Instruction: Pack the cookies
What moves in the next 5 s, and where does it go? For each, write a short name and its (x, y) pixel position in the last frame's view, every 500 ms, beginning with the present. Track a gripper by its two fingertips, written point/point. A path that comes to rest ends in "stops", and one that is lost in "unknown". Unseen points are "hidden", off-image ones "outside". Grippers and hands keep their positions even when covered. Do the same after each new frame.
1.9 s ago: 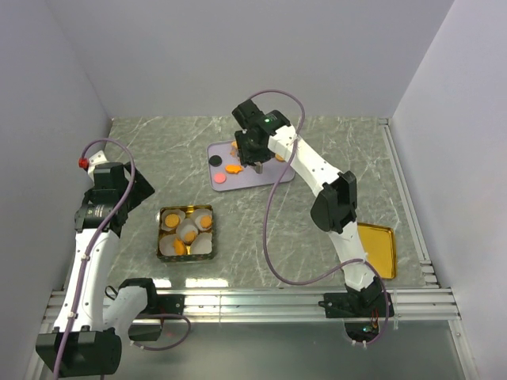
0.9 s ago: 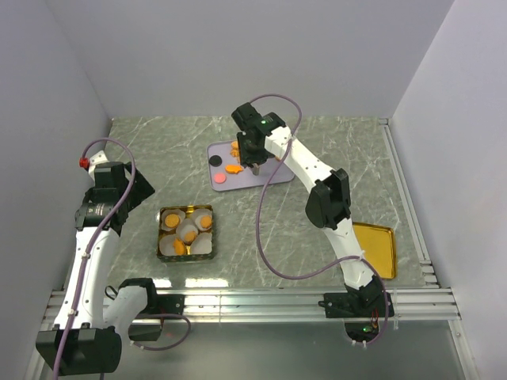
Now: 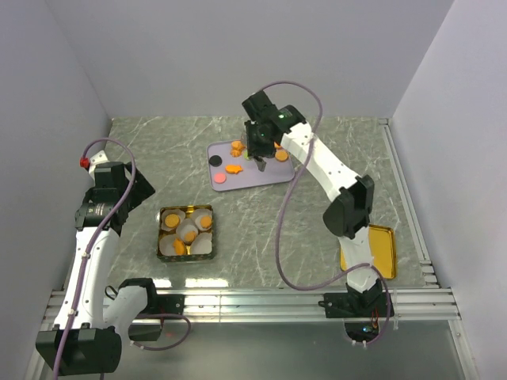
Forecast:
metal tongs: (253, 158) (231, 194) (223, 224) (216, 248) (219, 251) (219, 244) (237, 205) (299, 159) (324, 163) (330, 166) (333, 168)
orange flower-shaped cookie: (242, 148) (211, 183) (202, 216) (196, 244) (203, 245) stops
robot's right gripper: (251, 157)/(257, 157) (231, 195)/(237, 194) (224, 236)/(229, 234) (217, 254)/(223, 250) (219, 256)/(226, 252) (215, 251)/(226, 244) (234, 200)/(246, 197) (299, 169)/(311, 170) (317, 175)/(327, 177) (322, 169)/(335, 174) (321, 174)/(337, 179)

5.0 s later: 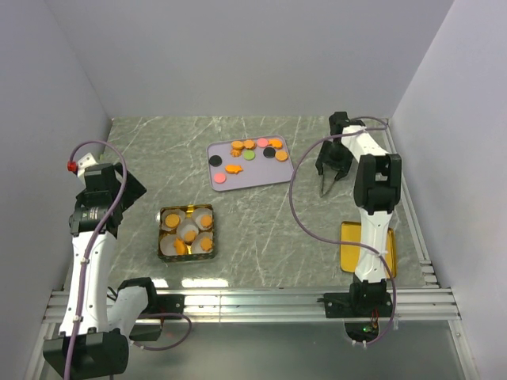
orange flower-shaped cookie: (206, 244) (206, 244) (206, 244) (206, 244) (206, 244) (206, 244) (219, 232) (254, 227) (271, 228) stops
square cookie tin with paper cups: (186, 233) (186, 233) (186, 233) (186, 233) (186, 233) (186, 233) (200, 226) (238, 216) (257, 215) stops
robot's left gripper: (114, 206)/(137, 187) (119, 207)/(142, 189) (128, 207)/(153, 191) (140, 211)/(166, 198) (149, 218)/(170, 209) (158, 224)/(166, 221) (171, 223)/(171, 223) (213, 206)/(213, 206) (225, 202)/(237, 202) (218, 192)/(240, 189) (193, 193)/(216, 186)
robot's right gripper: (321, 174)/(337, 180) (326, 159)/(345, 166) (283, 189)/(303, 191) (288, 189)/(306, 194) (299, 196)/(316, 204) (305, 205)/(323, 211) (310, 201)/(330, 206) (317, 201)/(339, 206) (322, 223)/(343, 230) (331, 225)/(348, 235) (336, 231)/(346, 237)

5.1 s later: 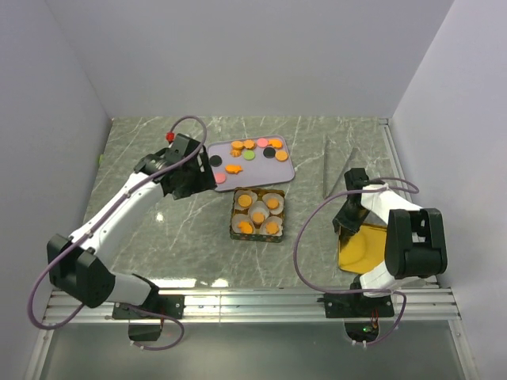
green Christmas tin lid with gold inside: (365, 249) (353, 253) (313, 196) (267, 154) (240, 137) (221, 127) (216, 125) (217, 132) (219, 137) (224, 140) (245, 157)
robot's left gripper: (190, 194)/(213, 187) (181, 204)/(204, 196) (181, 180)/(208, 169) (178, 150)/(196, 134) (201, 143)/(203, 133) (205, 143)/(200, 135) (203, 140)/(200, 138) (203, 139)/(203, 138) (206, 144)/(206, 142) (211, 147)/(211, 146) (213, 170)/(218, 158)
robot's right gripper: (337, 231)/(344, 236) (335, 231)/(335, 231) (308, 167)/(308, 167) (280, 120)/(280, 120) (259, 107)/(259, 107) (241, 99)/(241, 99) (246, 96)/(246, 96) (245, 120)/(239, 126) (248, 140)/(244, 146) (248, 143)/(247, 145) (262, 153)/(261, 154)

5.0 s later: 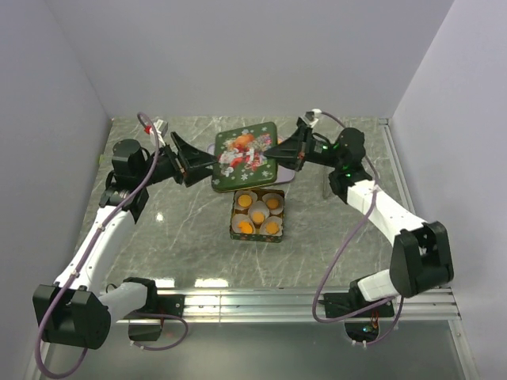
orange flower-shaped cookie: (272, 228) (272, 228) (272, 228) (272, 228) (273, 228) (274, 228) (284, 229) (296, 231) (296, 232) (295, 232) (282, 230)
square cookie tin with paper cups: (257, 215) (257, 215) (257, 215) (257, 215) (258, 215) (260, 215) (269, 215) (281, 218) (282, 218) (281, 218) (267, 217)
green Christmas tin lid with gold inside: (245, 157) (262, 187) (263, 199) (257, 201) (254, 202) (253, 205) (256, 209) (263, 208) (279, 183) (314, 176) (311, 182)
robot's left gripper: (213, 171)/(218, 158) (210, 190)/(220, 177) (215, 205)/(229, 195) (221, 204)/(234, 195) (221, 204)/(235, 195) (223, 209)/(236, 201) (230, 216)/(243, 209) (229, 214)/(242, 207) (232, 199)/(246, 193) (248, 212)/(262, 211) (242, 214)/(246, 214)
robot's right gripper: (264, 153)/(264, 155) (276, 182)/(277, 183) (276, 197)/(276, 198) (272, 192)/(272, 193) (261, 201)/(261, 202) (264, 203)/(264, 204) (267, 206)/(268, 207) (273, 208)/(274, 208) (295, 172)/(295, 173) (318, 178)/(318, 179) (317, 182)/(318, 183)

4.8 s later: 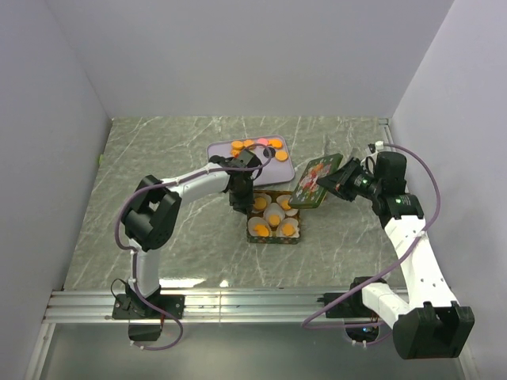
orange flower-shaped cookie: (288, 230) (270, 230) (263, 230) (263, 230) (263, 230) (263, 230) (266, 230) (276, 231) (279, 232) (279, 232) (275, 231)
square cookie tin with paper cups: (273, 217) (255, 218) (248, 218) (248, 218) (248, 218) (248, 218) (252, 218) (262, 219) (264, 219) (265, 219) (260, 218)
green Christmas tin lid with gold inside: (315, 181) (302, 182) (278, 188) (257, 197) (247, 203) (244, 209) (244, 213) (245, 214) (246, 209) (284, 194) (293, 191)
robot's left gripper: (246, 213)/(250, 213) (225, 222)/(228, 221) (208, 212)/(233, 207) (200, 209)/(218, 197) (213, 216)/(226, 206) (217, 222)/(229, 211) (217, 220)/(229, 210) (218, 221)/(233, 211) (218, 221)/(233, 210) (228, 211)/(246, 203) (226, 216)/(239, 214)
robot's right gripper: (318, 181)/(319, 182) (312, 185)/(312, 186) (282, 188)/(282, 188) (267, 193)/(268, 193) (260, 198)/(260, 199) (257, 202)/(257, 203) (257, 208)/(258, 209) (257, 209)/(258, 210) (258, 204)/(258, 205) (297, 193)/(297, 194) (305, 189)/(306, 190)

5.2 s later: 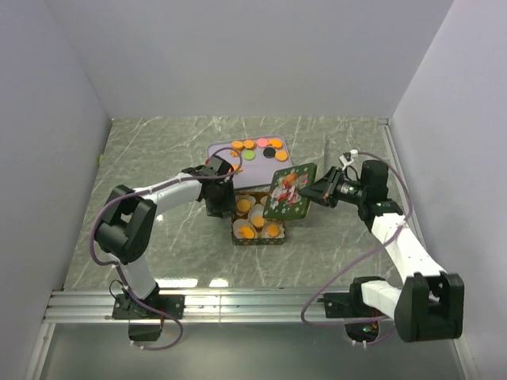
square cookie tin with paper cups: (258, 218) (250, 217) (249, 217) (249, 217) (249, 217) (248, 217) (247, 216) (247, 216) (245, 215) stops
green Christmas tin lid with gold inside: (290, 192) (266, 205) (260, 215) (258, 214) (256, 218) (254, 218) (251, 216) (248, 213) (245, 212) stops
robot's left gripper: (222, 215)/(235, 213) (213, 215)/(227, 212) (212, 215)/(226, 212) (212, 215)/(226, 211) (213, 215)/(225, 211) (208, 213)/(227, 207) (200, 205)/(221, 197) (205, 211)/(225, 203) (210, 211)/(229, 202) (212, 216)/(230, 208) (213, 216)/(231, 208)
robot's right gripper: (299, 191)/(300, 192) (280, 202)/(280, 203) (278, 210)/(277, 214) (278, 210)/(280, 216) (280, 221)/(285, 227) (275, 217)/(278, 222) (271, 217)/(275, 222) (266, 211)/(272, 217) (260, 208)/(268, 215) (251, 212)/(263, 218) (246, 213)/(264, 222)

